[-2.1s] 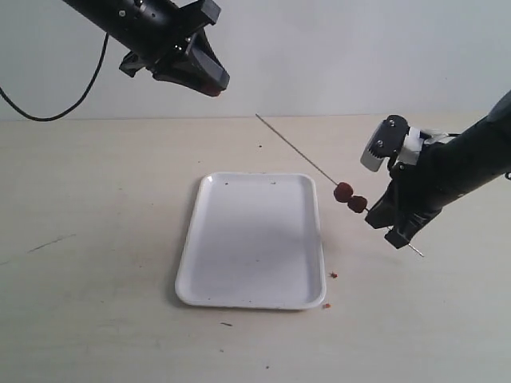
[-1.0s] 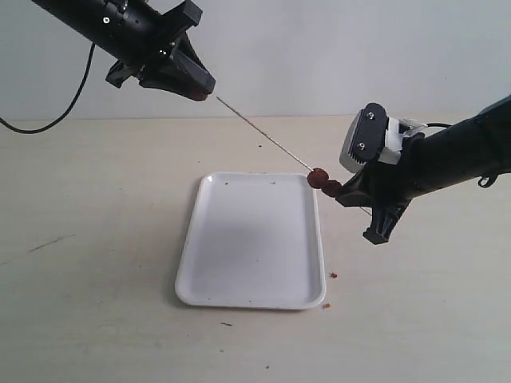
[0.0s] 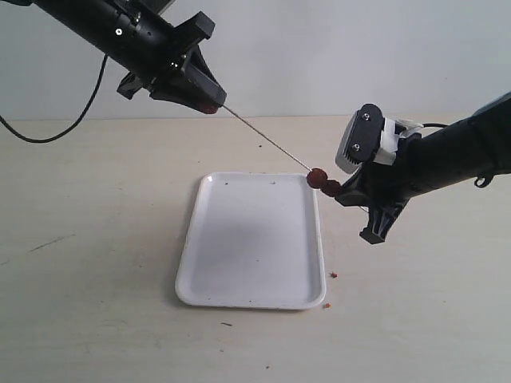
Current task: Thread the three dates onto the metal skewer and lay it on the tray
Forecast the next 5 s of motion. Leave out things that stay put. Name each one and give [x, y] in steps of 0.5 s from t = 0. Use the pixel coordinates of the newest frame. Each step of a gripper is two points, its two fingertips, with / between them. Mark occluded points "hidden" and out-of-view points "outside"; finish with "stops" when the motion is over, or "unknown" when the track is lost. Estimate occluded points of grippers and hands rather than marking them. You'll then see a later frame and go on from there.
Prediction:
thin metal skewer: [307, 170] [305, 170] [303, 171] [302, 166] [301, 160] [301, 156] [299, 152] [294, 147] [290, 142] [288, 133] [297, 124]
dark red date: [209, 105] [205, 101] [201, 96] [206, 92] [211, 89] [220, 87] [236, 93] [245, 96] [248, 97] [259, 89] [263, 77]
dark red date: [317, 178] [315, 179] [314, 180] [313, 176] [312, 171] [313, 168] [310, 166] [305, 161] [300, 157] [299, 150] [307, 147]
dark red date: [331, 188] [330, 190] [328, 191] [327, 186] [326, 182] [327, 179] [323, 177] [317, 175] [312, 171] [310, 165] [318, 162]
robot's left gripper: [212, 110]/[225, 103] [202, 107]/[214, 100] [205, 101]/[217, 93] [208, 101]/[219, 94] [206, 100]/[218, 93] [229, 94]/[240, 85] [245, 101]/[257, 93] [252, 103]/[264, 96] [253, 104]/[268, 95] [251, 113]/[280, 95] [211, 88]/[236, 71]
robot's right gripper: [338, 201]/[338, 200] [336, 202]/[337, 201] [335, 203]/[335, 202] [332, 203]/[332, 201] [329, 193]/[330, 192] [331, 191]/[331, 190] [327, 191]/[328, 190] [320, 189]/[320, 188] [315, 186]/[315, 185] [313, 181]/[313, 180] [320, 179]/[321, 178]

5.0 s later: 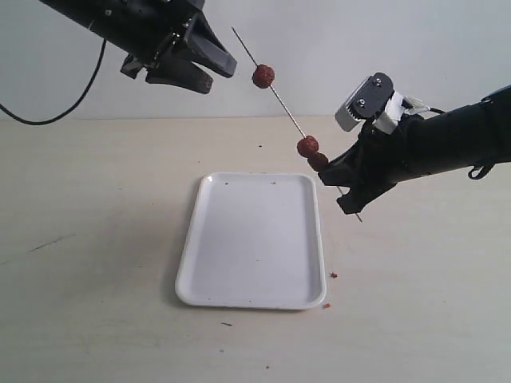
thin metal skewer: [297, 124] [285, 128] [297, 164] [295, 200] [270, 234] [270, 256] [263, 254] [258, 264] stops
dark red date: [263, 77] [257, 66] [280, 100] [287, 133] [267, 164] [271, 188] [265, 191] [265, 202] stops
dark red date: [307, 147] [292, 149] [298, 175] [293, 202] [269, 234] [269, 256] [262, 252] [258, 256] stops
dark red date: [318, 162] [300, 167] [303, 191] [295, 218] [269, 249] [268, 270] [262, 267] [258, 274] stops
robot's left gripper: [211, 88]/[236, 71] [193, 90]/[218, 78] [183, 99]/[209, 92] [172, 138]/[172, 138] [134, 149]/[135, 149] [128, 146]/[129, 146] [128, 146]/[129, 146] [128, 146]/[129, 147] [114, 161]/[114, 162] [48, 173]/[49, 173] outside
robot's right gripper: [320, 179]/[321, 178] [300, 186]/[301, 186] [306, 204]/[307, 204] [272, 244]/[273, 245] [259, 271]/[260, 271] [264, 292]/[265, 293] [251, 280]/[284, 292] [251, 280]/[285, 292] [262, 239]/[298, 237] [342, 181]/[344, 180] [417, 147]/[418, 147]

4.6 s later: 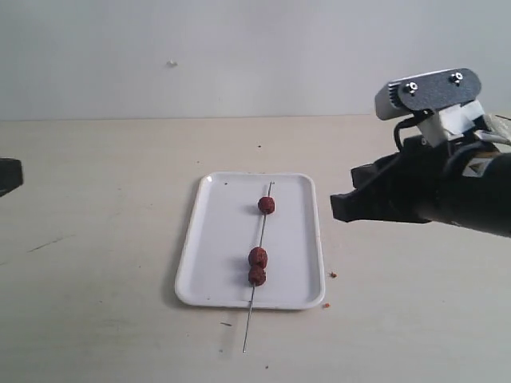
robot's left gripper: [18, 170]/[19, 170] outside outside outside outside outside outside outside outside outside outside
robot's right gripper: [357, 182]/[358, 182] [435, 139]/[436, 139] [509, 108]/[509, 108] outside outside outside stops

